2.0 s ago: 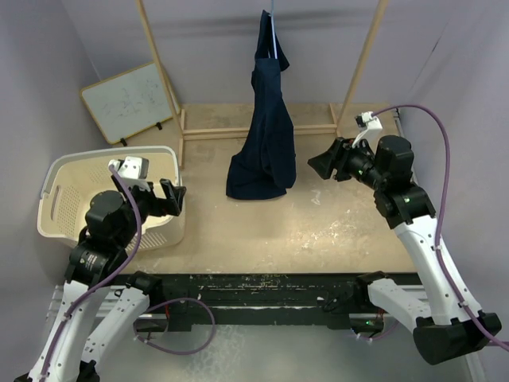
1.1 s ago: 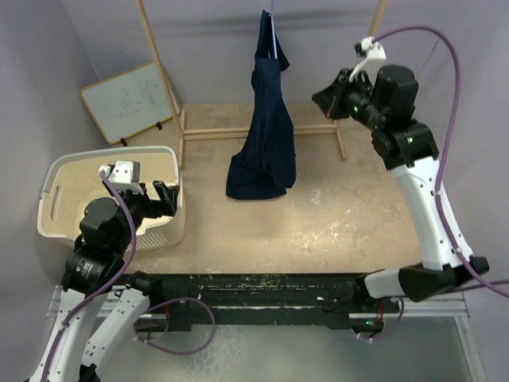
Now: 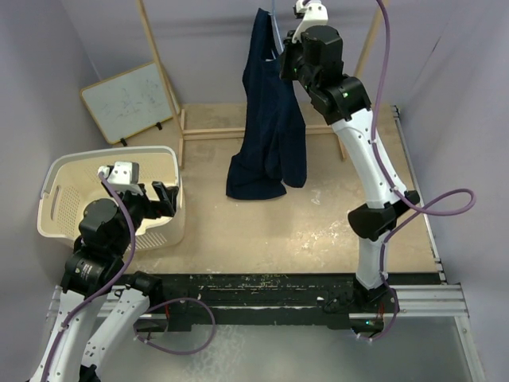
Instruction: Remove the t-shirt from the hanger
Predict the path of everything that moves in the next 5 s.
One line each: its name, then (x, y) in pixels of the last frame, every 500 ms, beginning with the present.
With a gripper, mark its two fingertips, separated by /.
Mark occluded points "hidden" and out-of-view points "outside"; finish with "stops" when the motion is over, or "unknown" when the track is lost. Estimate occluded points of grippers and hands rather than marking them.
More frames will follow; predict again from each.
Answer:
navy t-shirt: (270, 126) (275, 121) (278, 136) (292, 180) (296, 228) (292, 228) (286, 231) (258, 210) (256, 215) (259, 214) (252, 216)
light blue wire hanger: (275, 38) (277, 34) (281, 61) (279, 126) (264, 189) (259, 193) (261, 183) (246, 163) (242, 175) (241, 175) (236, 175)
robot's left gripper: (145, 184)/(177, 186) (146, 186)/(178, 190) (146, 185)/(177, 192) (189, 158)/(212, 180) (199, 150)/(214, 185) (218, 165)/(226, 194) (223, 191)/(223, 191) (212, 184)/(212, 184) (207, 197)/(207, 197) (203, 199)/(203, 199) (194, 207)/(194, 207)
robot's right gripper: (281, 57)/(281, 57) (283, 45)/(284, 45) (290, 69)/(291, 69) (311, 155)/(312, 155) (301, 200)/(301, 199) (301, 206)/(301, 206) (303, 193)/(311, 179) (328, 186)/(355, 175) (329, 185)/(338, 179) (364, 166)/(364, 166) (344, 175)/(344, 175)

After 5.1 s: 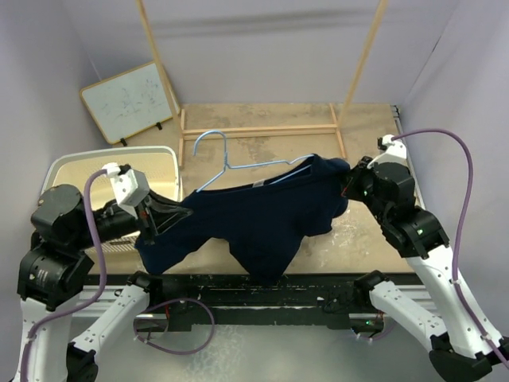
navy t-shirt: (250, 217) (223, 232) (215, 235) (219, 237) (221, 235) (229, 230) stops
light blue wire hanger: (235, 176) (236, 169) (266, 150) (275, 170) (291, 168) (323, 145) (334, 90) (333, 29) (323, 26) (327, 30) (330, 27)
robot's left gripper: (190, 208)/(190, 208) (167, 220)/(168, 220) (225, 173)/(226, 173) (234, 185)/(234, 186) (242, 165)/(241, 170) (225, 145)/(237, 166) (207, 164)/(224, 180) (205, 159)/(225, 172) (204, 162)/(225, 176) (211, 185)/(233, 193) (224, 232)/(249, 242)
robot's right gripper: (344, 174)/(344, 174) (369, 173)/(369, 173) (354, 167)/(372, 160) (325, 181)/(340, 164) (327, 180)/(327, 179) (348, 165)/(348, 165) (353, 104)/(353, 104) (353, 33)/(353, 33) (337, 39)/(337, 40) (324, 96)/(354, 94) (336, 159)/(365, 154)

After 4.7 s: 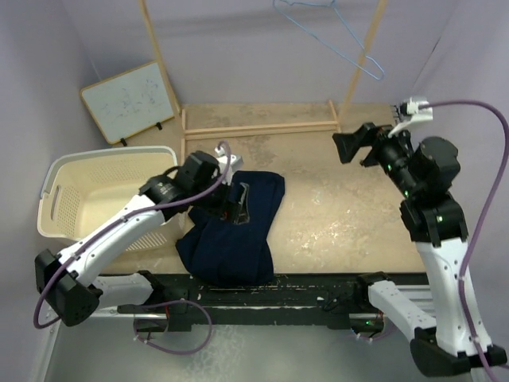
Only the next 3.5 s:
navy t-shirt: (232, 229) (232, 229) (232, 231) (195, 151) (129, 138) (132, 184) (134, 205) (134, 205)
robot's left gripper: (224, 209)/(248, 219) (221, 243)/(247, 254) (227, 247)/(228, 247) (183, 138)/(185, 138) (108, 122)/(110, 122) (98, 171)/(126, 166) (123, 161)/(160, 156) (182, 192)/(208, 195)
robot's right gripper: (335, 134)/(366, 130) (329, 173)/(356, 168) (329, 176)/(356, 170) (326, 174)/(352, 169) (322, 175)/(347, 172) (318, 176)/(342, 172) (319, 178)/(343, 173) (324, 183)/(350, 182)

